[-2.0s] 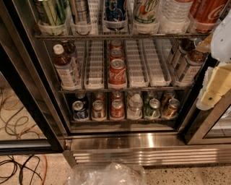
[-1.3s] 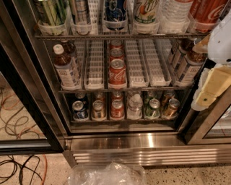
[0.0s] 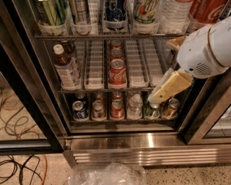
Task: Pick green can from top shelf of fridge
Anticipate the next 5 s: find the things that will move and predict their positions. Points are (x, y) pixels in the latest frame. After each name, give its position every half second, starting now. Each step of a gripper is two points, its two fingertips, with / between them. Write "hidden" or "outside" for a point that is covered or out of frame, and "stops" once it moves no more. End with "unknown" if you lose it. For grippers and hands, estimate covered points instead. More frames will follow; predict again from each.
robot gripper: (150, 100)/(166, 43) (146, 100)/(166, 43) (134, 98)/(164, 43) (112, 84)/(149, 39) (93, 77)/(135, 35) (76, 73)/(122, 30) (68, 71)/(117, 27) (75, 73)/(124, 33) (82, 73)/(131, 35) (80, 72)/(130, 33) (74, 73)/(124, 29)

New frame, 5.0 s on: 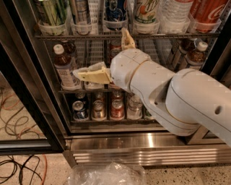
robot gripper: (74, 73)/(124, 29) (66, 80)/(114, 30) (65, 81)/(112, 32) (52, 81)/(101, 33) (46, 81)/(97, 34) (44, 80)/(94, 33) (43, 78)/(92, 31) (37, 71)/(86, 23) (37, 60)/(77, 23) (42, 52)/(69, 26) (38, 57)/(73, 24)

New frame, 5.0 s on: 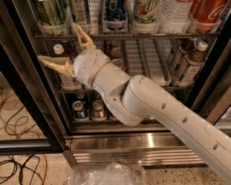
robot gripper: (38, 57)/(73, 24) (37, 50)/(68, 19) (36, 47)/(65, 16) (37, 41)/(65, 11) (35, 38)/(63, 7) (32, 36)/(60, 4) (29, 35)/(57, 2) (27, 33)/(56, 1) (29, 31)/(57, 1) (26, 31)/(58, 5) (15, 29)/(56, 4)

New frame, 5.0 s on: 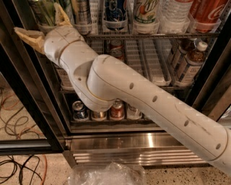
robot gripper: (15, 29)/(56, 4) (12, 31)/(57, 5) (20, 34)/(60, 10) (27, 33)/(64, 11) (26, 29)/(62, 8) (25, 25)/(61, 5) (26, 21)/(62, 2) (29, 18)/(61, 2) (30, 17)/(60, 2) (31, 16)/(59, 2) (31, 15)/(58, 2)

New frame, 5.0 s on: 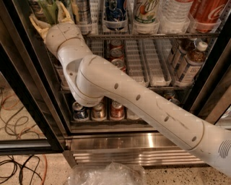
robot gripper: (31, 15)/(58, 2) (32, 15)/(58, 2) (32, 14)/(59, 1) (30, 12)/(58, 0) (30, 11)/(58, 0) (31, 9)/(60, 0) (29, 9)/(59, 0) (29, 7)/(59, 0) (29, 6)/(60, 0) (29, 6)/(59, 0) (27, 7)/(57, 0)

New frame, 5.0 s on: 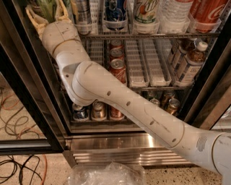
green can: (45, 12) (45, 12) (45, 11) (45, 10) (45, 10) (45, 9) (45, 7) (45, 8) (45, 9) (45, 10) (46, 11)
robot gripper: (27, 7)/(57, 0) (27, 6)/(58, 0) (27, 4)/(59, 0) (27, 2)/(59, 0) (27, 2)/(60, 0) (26, 1)/(59, 0) (25, 0)/(59, 0) (25, 0)/(59, 0) (24, 0)/(60, 0) stops

